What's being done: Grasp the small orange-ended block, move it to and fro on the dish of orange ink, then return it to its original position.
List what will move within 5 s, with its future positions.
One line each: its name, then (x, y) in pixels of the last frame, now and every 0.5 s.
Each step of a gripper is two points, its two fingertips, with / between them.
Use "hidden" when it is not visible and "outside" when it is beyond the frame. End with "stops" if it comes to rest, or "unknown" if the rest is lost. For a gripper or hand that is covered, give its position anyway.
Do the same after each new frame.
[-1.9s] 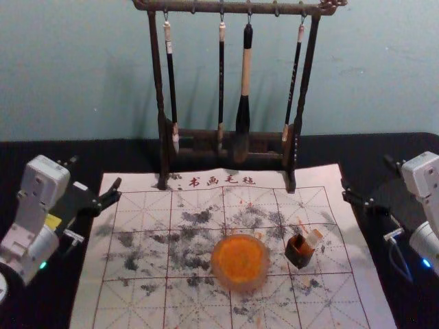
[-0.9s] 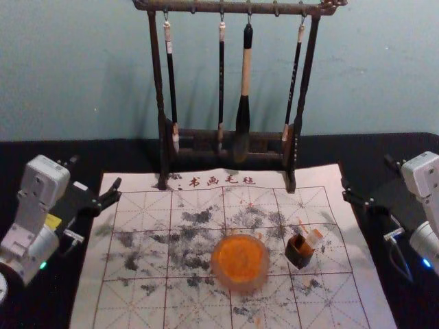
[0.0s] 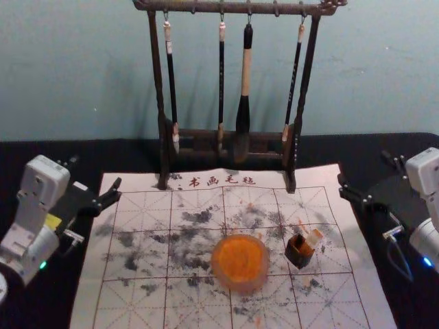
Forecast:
small orange-ended block: (307, 247) (307, 247) (307, 247) (307, 247) (307, 247) (307, 247) (308, 247) (309, 247) (309, 246) (309, 241) (306, 222)
robot's right gripper: (342, 175)/(383, 153) (322, 203)/(358, 178) (305, 235)/(336, 214) (301, 242)/(330, 224) (299, 246)/(327, 229) (300, 245)/(325, 229) (306, 241)/(319, 233) (313, 239)/(316, 237) (313, 239)/(316, 237) (314, 235)/(317, 233) (314, 218)/(317, 216)

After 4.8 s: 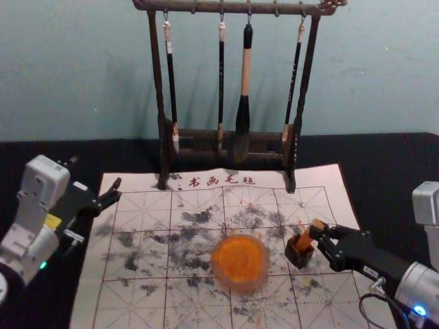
small orange-ended block: (309, 236) (303, 202) (274, 206) (255, 237) (250, 238) (244, 239) (246, 242) (254, 250) (246, 262) (236, 257) (236, 242)
robot's right gripper: (315, 227)/(318, 225) (309, 196)/(312, 193) (276, 199)/(279, 195) (255, 229)/(258, 226) (242, 248)/(244, 244) (235, 240)/(238, 236) (247, 229)/(250, 226) (255, 243)/(258, 239) (245, 257)/(248, 253) (236, 250)/(238, 246) (234, 234)/(236, 230)

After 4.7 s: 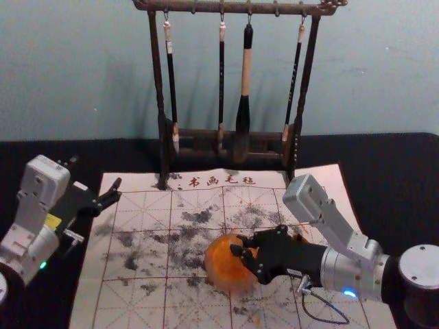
small orange-ended block: (235, 251) (237, 236) (237, 249) (237, 261) (233, 249) (233, 240) (245, 245) (238, 257) (229, 253) (232, 241) (260, 227)
robot's right gripper: (234, 244)/(237, 240) (237, 229)/(239, 225) (250, 235)/(253, 231) (237, 256)/(239, 251) (223, 247)/(226, 243) (232, 230)/(234, 226) (245, 238)/(248, 234) (239, 252)/(241, 247) (224, 249)/(226, 245) (229, 233)/(232, 229) (257, 218)/(260, 214)

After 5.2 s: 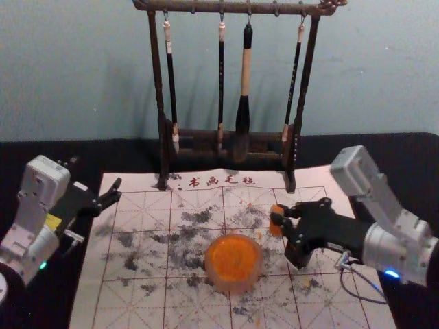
small orange-ended block: (276, 221) (285, 227) (294, 234) (301, 240) (299, 244) (299, 248) stops
robot's right gripper: (275, 213)/(278, 209) (303, 214)/(306, 211) (303, 224)/(306, 221) (301, 234)/(304, 230) (299, 241)/(302, 238) (299, 242)/(301, 239) (298, 243)/(302, 239) (291, 250)/(305, 233) (286, 257)/(311, 226) (293, 216)/(326, 188) (342, 194)/(384, 180)

